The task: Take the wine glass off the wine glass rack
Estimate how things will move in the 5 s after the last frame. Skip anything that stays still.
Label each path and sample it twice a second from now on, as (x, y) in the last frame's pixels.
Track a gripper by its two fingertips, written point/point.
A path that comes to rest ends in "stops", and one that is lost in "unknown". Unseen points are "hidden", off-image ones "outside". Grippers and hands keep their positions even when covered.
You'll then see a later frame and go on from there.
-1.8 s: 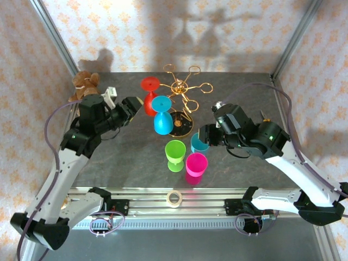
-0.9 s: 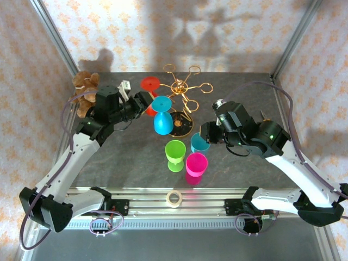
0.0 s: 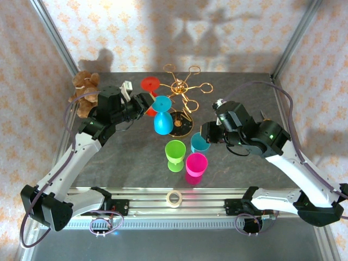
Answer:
blue plastic wine glass: (163, 115) (163, 115) (162, 116) (160, 114) (161, 112) (162, 110) (164, 110) (162, 108) (159, 106) (147, 114) (129, 125)
robot's left gripper: (151, 103)/(154, 99) (153, 103)/(156, 99) (154, 101)/(155, 101) (155, 99)/(155, 99) (155, 97)/(155, 97) (156, 94)/(156, 94) (158, 94)/(158, 94) (157, 93)/(157, 93) (151, 90)/(151, 90) (143, 97)/(143, 97) (130, 116)/(130, 116)

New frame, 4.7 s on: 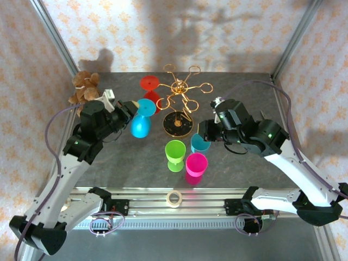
blue plastic wine glass: (142, 119) (120, 130) (104, 131) (97, 129) (91, 127) (92, 124) (89, 125) (92, 127) (99, 127) (104, 127) (108, 128)
robot's left gripper: (138, 105)/(138, 105) (125, 122)/(125, 122) (115, 123)/(115, 123) (113, 129)/(113, 129) (112, 136)/(112, 136) (117, 142)/(117, 142) (110, 144)/(110, 144) (108, 147)/(108, 147) (114, 148)/(114, 148) (115, 147)/(115, 148) (120, 148)/(120, 148)
robot's right gripper: (200, 128)/(202, 128) (200, 129)/(202, 129) (201, 132)/(203, 132) (202, 132)/(203, 132) (201, 134)/(202, 134) (202, 137)/(203, 137) (193, 129)/(194, 129) (173, 122)/(174, 122) (149, 119)/(151, 117) (116, 133)/(126, 121) (102, 138)/(113, 121)

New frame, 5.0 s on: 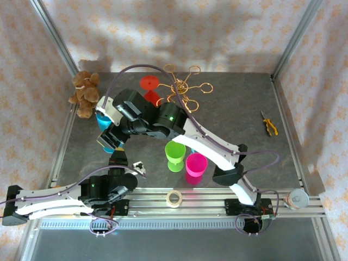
blue plastic wine glass: (108, 128) (115, 126) (116, 127) (120, 126) (124, 124) (131, 119) (138, 117) (144, 122) (147, 140) (152, 157) (153, 162)
robot's left gripper: (120, 148)/(120, 148) (124, 148)/(124, 148) (124, 148)/(124, 148) (123, 148)/(123, 148) (124, 146)/(122, 150) (121, 145)/(120, 150) (110, 143)/(112, 148) (107, 140)/(111, 145) (102, 136)/(108, 141) stops
robot's right gripper: (101, 138)/(112, 121) (101, 129)/(113, 113) (105, 133)/(113, 120) (116, 132)/(116, 132) (119, 134)/(119, 133) (125, 130)/(125, 130) (131, 125)/(131, 125) (138, 131)/(138, 131) (143, 147)/(143, 147) (146, 161)/(146, 161) (146, 166)/(146, 166)

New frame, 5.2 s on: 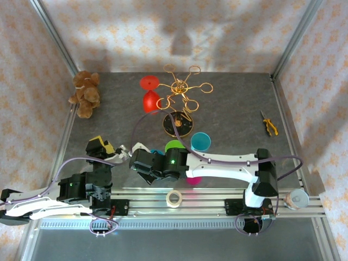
robot's left gripper: (99, 136)/(106, 141) (91, 134)/(100, 139) (86, 134)/(96, 138) (85, 134)/(94, 138) (84, 133)/(94, 137) (89, 126)/(101, 131) (82, 106)/(101, 109) (113, 103)/(128, 103) (132, 90)/(139, 83) (137, 87)/(142, 80) (138, 86)/(142, 80)
robot's right gripper: (146, 167)/(146, 166) (146, 169)/(146, 169) (147, 170)/(147, 170) (145, 173)/(149, 168) (143, 171)/(149, 164) (154, 155)/(162, 147) (168, 139)/(178, 132) (184, 129)/(194, 123) (187, 121)/(197, 117) (189, 119)/(198, 116) (191, 118)/(199, 115)

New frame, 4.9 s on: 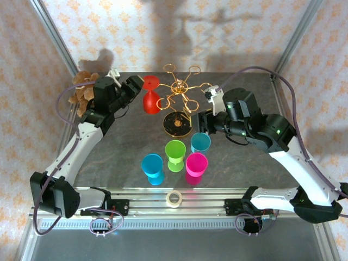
red plastic wine glass: (151, 95) (151, 95) (151, 95) (150, 95) (147, 92) (149, 90) (152, 87) (154, 88) (157, 88) stops
robot's left gripper: (137, 86)/(141, 79) (139, 86)/(143, 81) (140, 83)/(143, 79) (141, 80)/(141, 80) (141, 77)/(141, 77) (142, 74)/(142, 74) (146, 72)/(146, 72) (149, 71)/(149, 71) (153, 70)/(153, 70) stops

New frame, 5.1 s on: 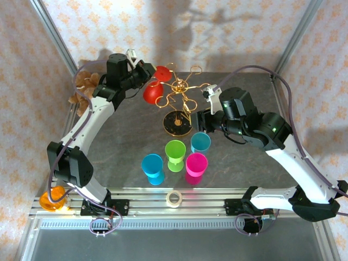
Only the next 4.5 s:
red plastic wine glass: (156, 85) (146, 84) (131, 87) (115, 99) (103, 117) (92, 126) (83, 129) (85, 127) (87, 124) (83, 126)
robot's left gripper: (154, 68)/(154, 68) (146, 66)/(146, 66) (126, 68)/(126, 68) (115, 82)/(115, 82) (110, 103)/(110, 103) (108, 121)/(108, 121) (108, 135)/(108, 135) (111, 140)/(111, 140) (112, 143)/(112, 143) (108, 146)/(108, 146)
robot's right gripper: (191, 117)/(199, 114) (191, 117)/(199, 114) (189, 116)/(196, 113) (187, 119)/(194, 116) (189, 121)/(196, 119) (188, 122)/(195, 120) (189, 125)/(196, 123) (193, 125)/(199, 123) (187, 122)/(193, 119) (160, 115)/(166, 110)

